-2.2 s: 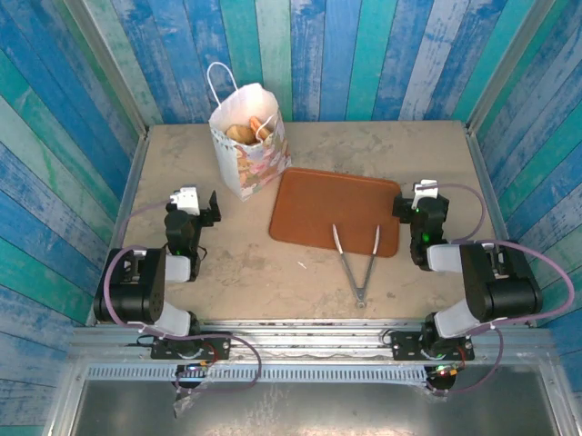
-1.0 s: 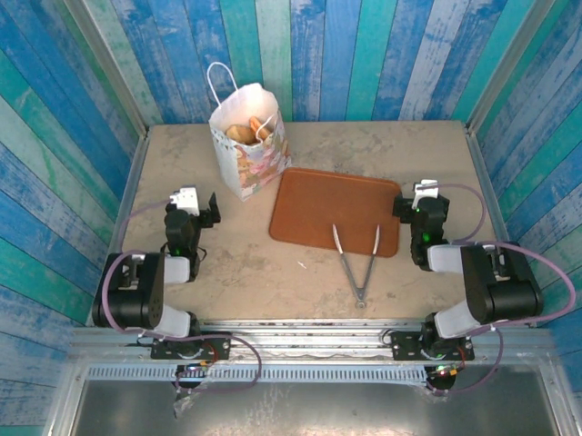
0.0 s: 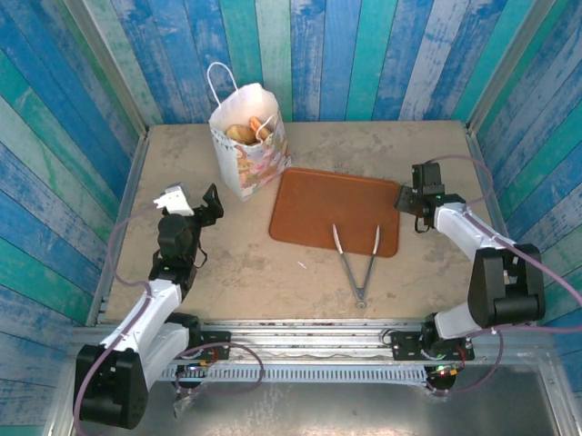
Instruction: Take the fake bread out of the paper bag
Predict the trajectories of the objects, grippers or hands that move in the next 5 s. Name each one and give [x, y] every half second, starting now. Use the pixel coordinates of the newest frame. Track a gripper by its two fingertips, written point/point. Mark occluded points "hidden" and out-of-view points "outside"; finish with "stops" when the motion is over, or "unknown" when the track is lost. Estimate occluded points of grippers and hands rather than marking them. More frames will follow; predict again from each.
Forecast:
patterned paper bag: [249, 143] [249, 143] [249, 143] [248, 142] [246, 141] [245, 141] [244, 141] [244, 141] [239, 133] stops
pale braided bread: [238, 134] [238, 134] [238, 134] [237, 133] [235, 132] [234, 132] [233, 131] [233, 131] [229, 124] [228, 120] [233, 124]
orange striped pastry: [259, 130] [259, 130] [259, 130] [258, 129] [257, 129] [255, 128] [255, 128] [255, 127] [249, 121] [246, 117] [254, 124]
left gripper: [178, 183]/[214, 183] [171, 163]/[206, 162] [168, 135]/[203, 135] [182, 119]/[211, 115] [204, 109]/[222, 97] [221, 103]/[231, 83] [219, 109]/[230, 91] [218, 114]/[229, 98] [218, 111]/[227, 99] [218, 108]/[224, 100] [219, 110]/[223, 105]
right gripper: [397, 205]/[404, 186] [393, 212]/[399, 194] [391, 209]/[395, 194] [388, 206]/[390, 191] [383, 202]/[384, 188] [379, 199]/[379, 185] [378, 198]/[378, 184] [376, 197]/[377, 183] [374, 196]/[374, 180] [372, 195]/[372, 178] [371, 203]/[371, 182]

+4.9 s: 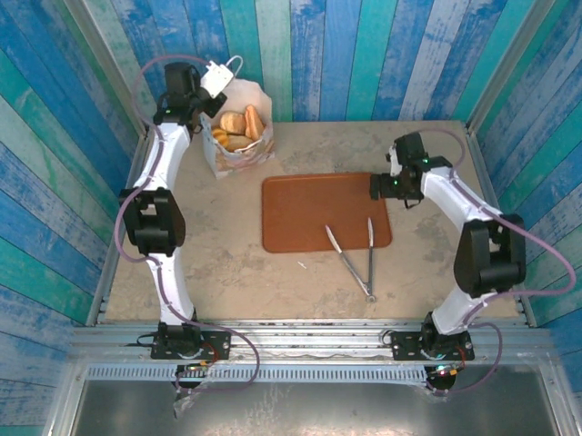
patterned paper bag: [236, 128] [239, 137] [241, 146] [243, 156] [244, 173] [243, 188] stops
pale braided bread: [233, 123] [234, 130] [236, 138] [238, 146] [238, 156] [236, 165] stops
orange striped pastry: [254, 123] [256, 131] [258, 139] [260, 148] [260, 159] [258, 169] stops
round golden bun: [236, 144] [239, 154] [243, 164] [245, 175] [243, 187] [240, 196] stops
smooth orange loaf: hidden hidden hidden [254, 150] [253, 158] [251, 165] stops
left gripper: [218, 108]/[223, 103] [221, 120]/[225, 115] [223, 132]/[227, 127] [225, 145]/[228, 141] [224, 163]/[228, 159] [224, 178]/[227, 173] stops
right gripper: [372, 198]/[372, 176] [369, 224]/[369, 203] [365, 251]/[366, 229] [362, 274]/[362, 253] [357, 282]/[356, 261] [353, 285]/[351, 264] [347, 286]/[348, 265] [344, 282]/[354, 262] [344, 280]/[362, 264] [344, 277]/[364, 266] [345, 274]/[365, 268]

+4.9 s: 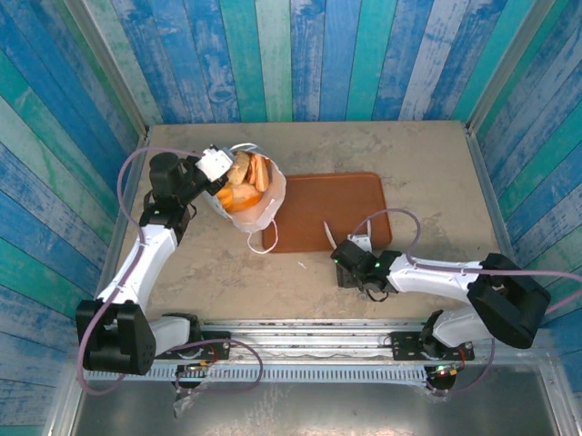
white-tipped metal tongs: [354, 258] [351, 256] [359, 253] [349, 231] [338, 214] [323, 215] [308, 216] [295, 216] [289, 211] [282, 206] [276, 201]
right gripper: [344, 274]/[366, 267] [348, 272]/[359, 270] [357, 271]/[367, 269] [348, 248]/[358, 245] [338, 231]/[348, 226] [324, 230]/[332, 224] [309, 229]/[317, 222] [296, 228]/[303, 219] [289, 222]/[296, 213] [281, 217]/[289, 207] [274, 212]/[283, 201]

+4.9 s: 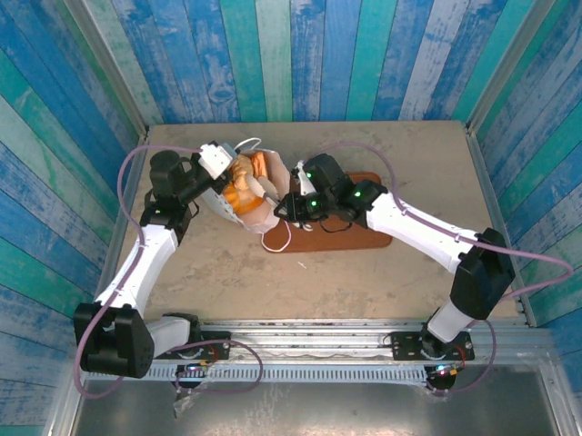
white-tipped metal tongs: [277, 202] [272, 199] [268, 197] [270, 198] [289, 205] [323, 209] [359, 207] [368, 206] [376, 206] [382, 208] [388, 212]
pale braided bread: [242, 172] [242, 172] [243, 172] [245, 172] [256, 173] [286, 169] [329, 172] [342, 179] [353, 181] [361, 184] [365, 189]
right gripper: [276, 213]/[284, 202] [270, 210]/[279, 199] [266, 208]/[275, 198] [270, 209]/[277, 199] [289, 216]/[296, 207] [324, 223]/[332, 214] [358, 219]/[366, 209] [366, 215]/[373, 207] [373, 213]/[380, 206] [379, 216]/[386, 208] [384, 220]/[391, 213]

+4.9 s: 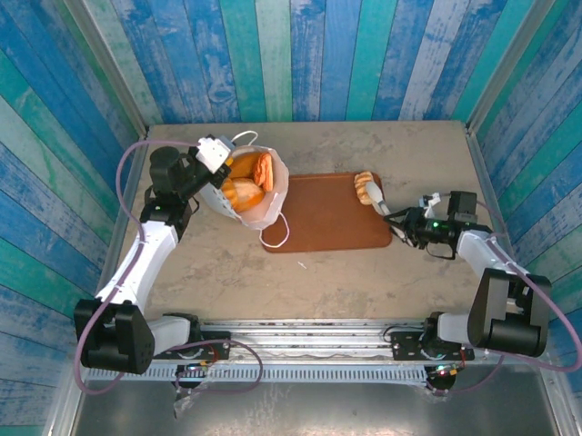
white-tipped metal tongs: [387, 212] [392, 215] [397, 222] [387, 213] [320, 203] [293, 195] [287, 190] [282, 184] [282, 185] stops
right gripper: [383, 220]/[390, 213] [387, 222]/[395, 215] [390, 228]/[399, 220] [382, 225]/[392, 216] [318, 215]/[328, 205] [291, 208]/[300, 196] [285, 201]/[293, 188] [279, 194]/[286, 181] [279, 192]/[285, 182] [281, 194]/[288, 185] [284, 197]/[290, 188]

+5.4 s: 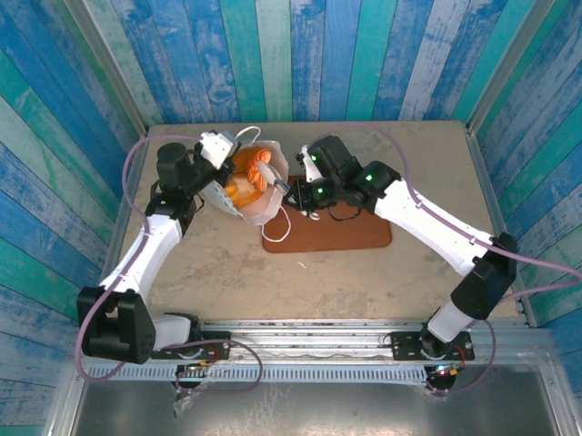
white-tipped metal tongs: [286, 189] [300, 199] [320, 207] [353, 205] [364, 205] [354, 205] [353, 205] [358, 204] [363, 203] [365, 200] [367, 197]
orange striped pastry: [259, 170] [266, 176] [283, 176] [323, 170] [338, 174] [328, 183] [324, 186] [328, 186] [333, 186] stops
right gripper: [286, 199]/[293, 190] [298, 212]/[306, 203] [319, 222]/[328, 213] [350, 219]/[361, 211] [359, 216]/[369, 209] [350, 214]/[359, 207] [349, 212]/[357, 205] [353, 211]/[361, 203] [357, 210]/[366, 202] [360, 208]/[369, 200] [363, 206]/[372, 198]

